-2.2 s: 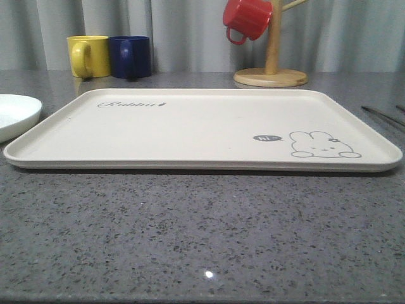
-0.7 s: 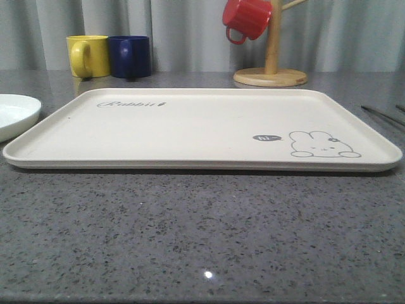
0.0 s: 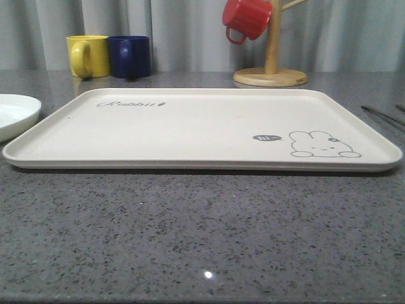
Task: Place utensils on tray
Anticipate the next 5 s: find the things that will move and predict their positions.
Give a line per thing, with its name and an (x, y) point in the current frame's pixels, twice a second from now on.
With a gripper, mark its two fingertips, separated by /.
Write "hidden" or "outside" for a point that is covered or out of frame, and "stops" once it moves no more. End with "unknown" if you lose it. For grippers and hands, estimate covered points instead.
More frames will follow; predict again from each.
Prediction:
white plate: (15, 117) (15, 117) (15, 117) (15, 117) (13, 88) (11, 60) (58, 75) (104, 90) (139, 104) (140, 117) (141, 122)
robot's left gripper: outside outside outside outside outside outside outside outside (59, 56)/(60, 56) (58, 60)/(62, 59) (43, 27)/(67, 20)

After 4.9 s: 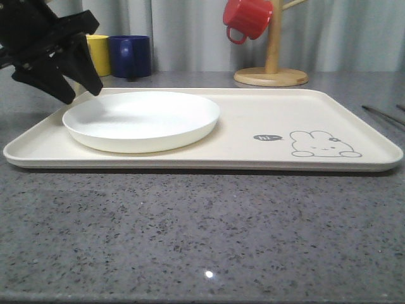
robot's left gripper: (47, 51)/(71, 44) outside outside outside outside stops
robot's right gripper: outside outside outside outside outside outside outside outside outside (392, 74)/outside (386, 103)/outside

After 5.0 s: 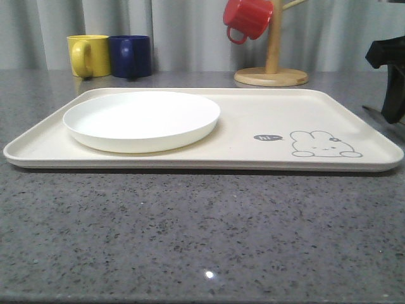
metal fork: (387, 117) (387, 117) (382, 117) (342, 113) (301, 108) (274, 110) (266, 122) (260, 131) stops
robot's right gripper: (386, 103)/outside (382, 118)/outside (395, 116)/(399, 116) (382, 57)/(387, 58) (292, 46)/(296, 48) (253, 98)/(257, 100) (252, 108)/(256, 110) (243, 105)/(264, 112) (323, 42)/(348, 49) outside outside

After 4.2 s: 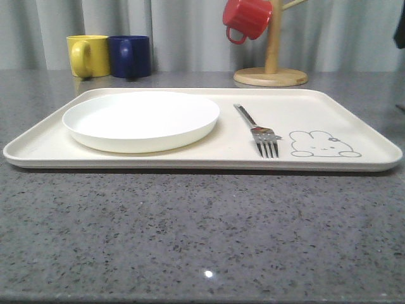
pair of metal chopsticks: (401, 108) (401, 108) (401, 108) (401, 108) (401, 108) (401, 108) (400, 99) (366, 87) (325, 94) (299, 112) (296, 125)
robot's right gripper: (400, 27)/outside outside outside outside outside outside outside (379, 60)/(387, 62) (276, 68)/(283, 71) (282, 90)/(289, 91) (281, 108)/(288, 109)

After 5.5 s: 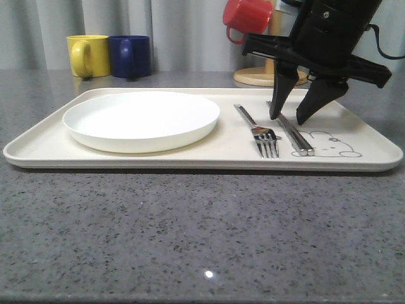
metal spoon: hidden hidden hidden hidden hidden hidden hidden (352, 90) (338, 128) (336, 133) (335, 134)
robot's right gripper: (270, 103)/(293, 109) (325, 49)/(352, 54) outside outside outside outside outside (326, 74)/(331, 75) (318, 110)/(322, 111) (308, 110)/(329, 114) (344, 46)/(368, 51)

